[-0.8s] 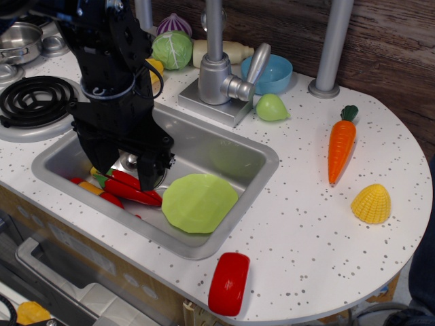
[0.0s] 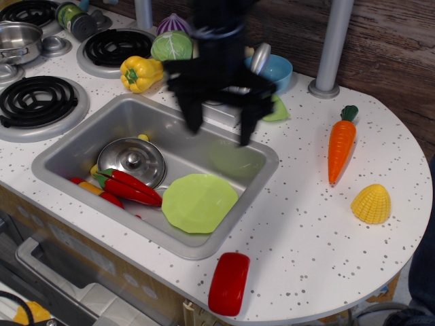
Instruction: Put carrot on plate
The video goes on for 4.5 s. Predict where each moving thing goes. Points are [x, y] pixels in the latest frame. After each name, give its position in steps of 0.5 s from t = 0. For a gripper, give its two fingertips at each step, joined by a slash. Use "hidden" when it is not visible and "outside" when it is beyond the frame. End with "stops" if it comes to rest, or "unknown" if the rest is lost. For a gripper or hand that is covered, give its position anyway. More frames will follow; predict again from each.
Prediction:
orange toy carrot: [342, 143] [342, 143] [342, 143] [342, 143] [338, 142] [285, 151] [231, 161] [203, 176] [190, 195] [188, 204]
black robot gripper: [194, 132]/[244, 145] [257, 136]/[303, 147] [320, 141]/[363, 149] [322, 145]/[364, 153] [321, 148]/[353, 154] [270, 153]/[300, 162] [219, 159]/[248, 171] [192, 171]/[220, 184] [180, 189]/[209, 200] [173, 201]/[208, 215]

